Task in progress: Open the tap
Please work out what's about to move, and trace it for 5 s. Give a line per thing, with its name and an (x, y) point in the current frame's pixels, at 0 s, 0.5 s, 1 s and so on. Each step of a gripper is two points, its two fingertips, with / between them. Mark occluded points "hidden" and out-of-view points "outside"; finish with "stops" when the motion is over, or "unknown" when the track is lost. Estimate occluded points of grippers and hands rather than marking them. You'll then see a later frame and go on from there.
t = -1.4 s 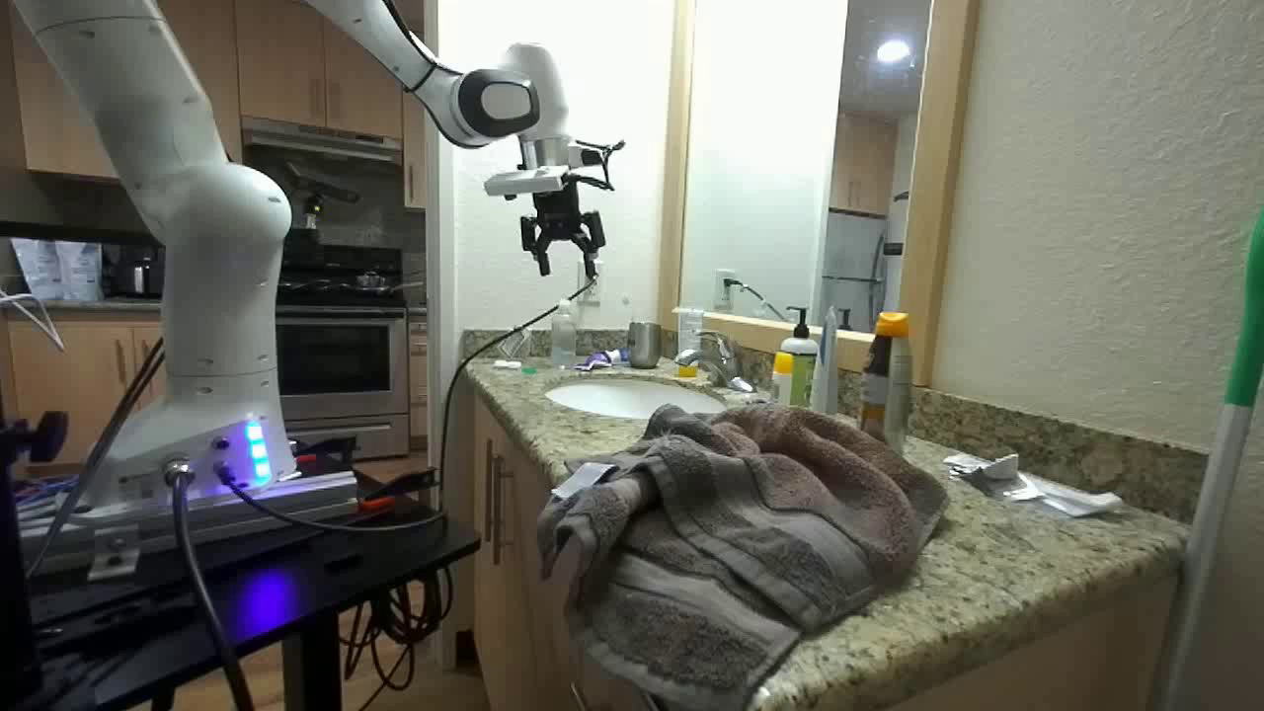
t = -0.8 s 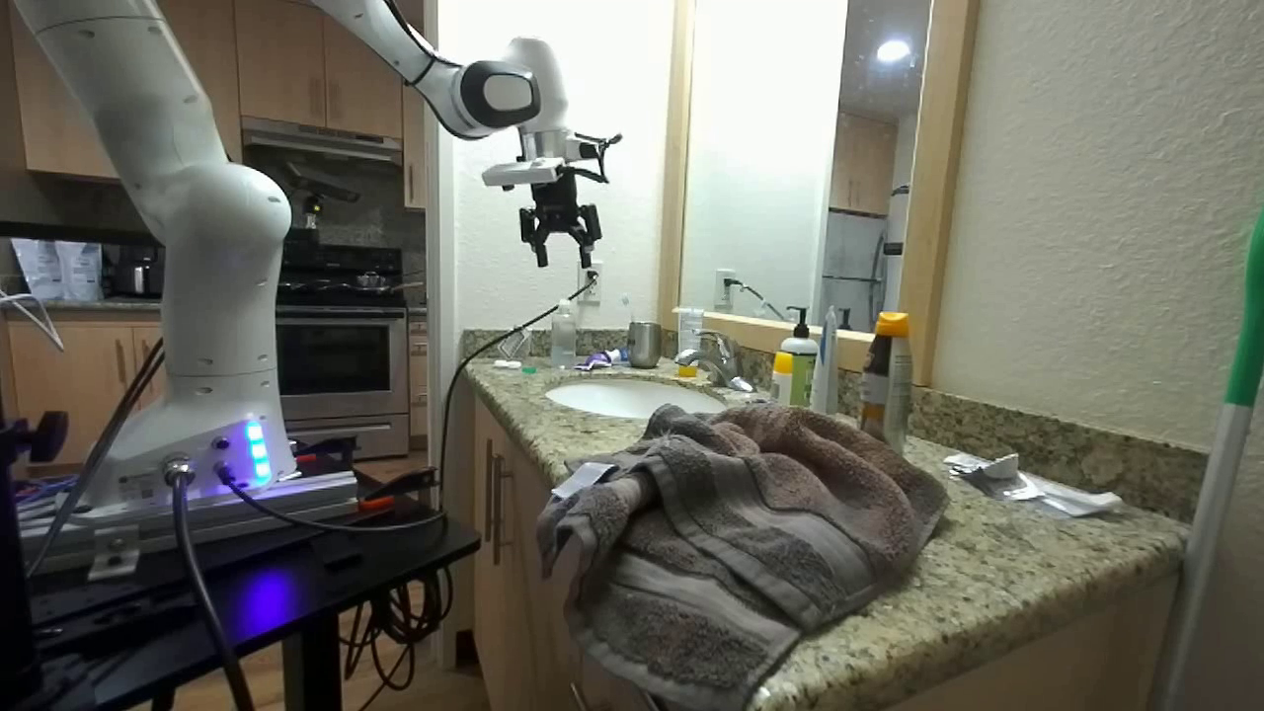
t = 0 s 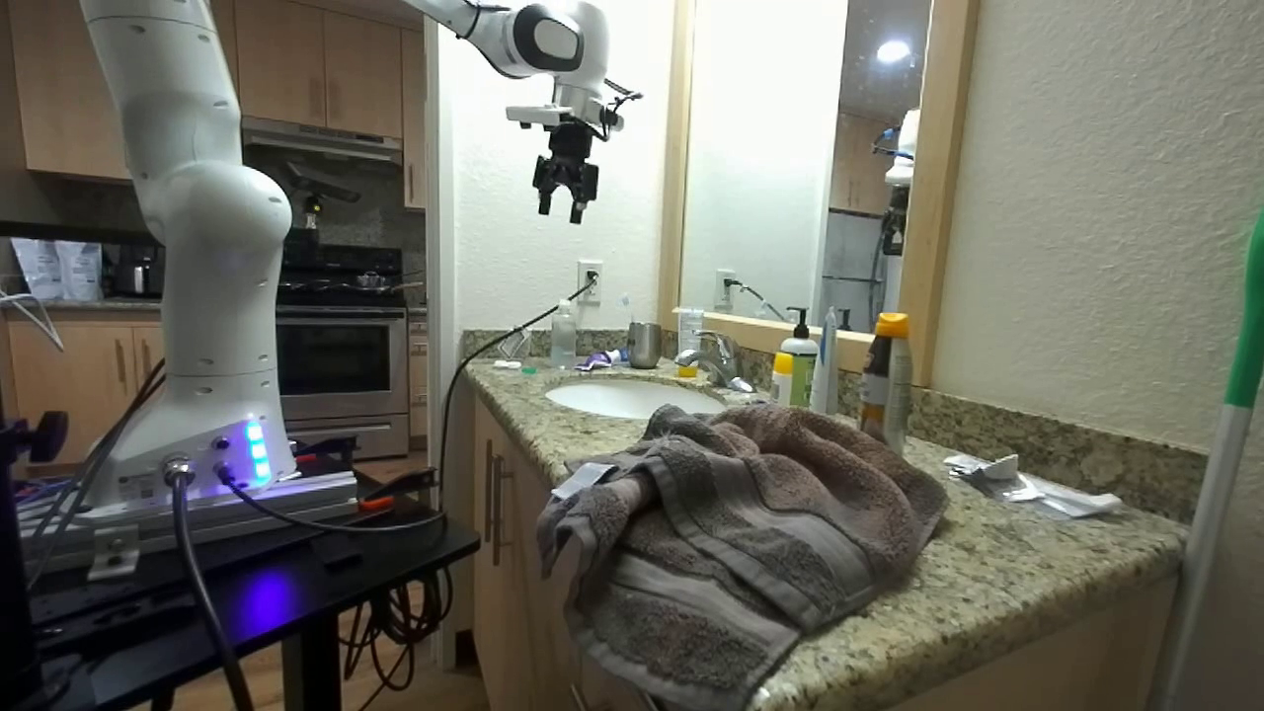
gripper: (576, 223)/(546, 216) (581, 212)/(563, 205) (621, 227)/(617, 221) (621, 229)/(618, 223) (621, 229)/(618, 223) (655, 238)/(648, 233) (677, 274)/(667, 269) (686, 292)/(672, 291) (694, 305)/(679, 303) (707, 327)/(689, 327) (704, 337)/(686, 336)

